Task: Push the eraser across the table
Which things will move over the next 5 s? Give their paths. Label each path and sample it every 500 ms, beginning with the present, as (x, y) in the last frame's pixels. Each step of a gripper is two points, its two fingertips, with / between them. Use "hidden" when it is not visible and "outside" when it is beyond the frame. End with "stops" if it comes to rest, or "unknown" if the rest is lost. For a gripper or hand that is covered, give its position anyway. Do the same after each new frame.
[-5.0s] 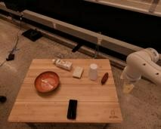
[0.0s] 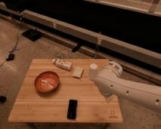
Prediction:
robot's right gripper: (107, 101)/(98, 87) (107, 101)/(96, 88) (105, 101)/(94, 89) (103, 102)/(92, 91) (105, 104)/(90, 90) (105, 105)/(89, 90) (104, 105)/(89, 91) (103, 105)/(89, 91) (103, 104)/(88, 90) stops

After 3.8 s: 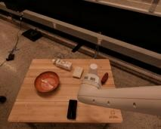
robot's right gripper: (103, 104)/(88, 90) (103, 104)/(88, 90) (103, 103)/(88, 90) (103, 102)/(88, 89) (103, 101)/(88, 88) (104, 101)/(89, 88) (104, 100)/(89, 87) (104, 99)/(89, 87) (104, 98)/(89, 86) stops

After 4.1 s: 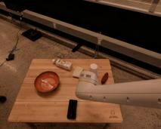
black eraser: (72, 109) (72, 109) (72, 109) (72, 109) (72, 109) (72, 109) (72, 109) (72, 109) (72, 110) (69, 110) (65, 111)
robot's right gripper: (104, 98)/(89, 86) (104, 98)/(89, 86) (104, 98)/(88, 87) (102, 103)/(88, 91) (98, 109)/(83, 97) (94, 112)/(77, 103) (93, 113)/(77, 104) (95, 113)/(79, 104) (93, 114)/(77, 107) (91, 114)/(74, 109) (88, 114)/(70, 111)

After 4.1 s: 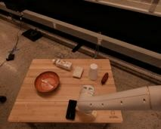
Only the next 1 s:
black eraser: (71, 110) (69, 110) (64, 111)
robot's right gripper: (93, 114)/(76, 108) (91, 114)/(73, 110) (87, 114)/(69, 111)

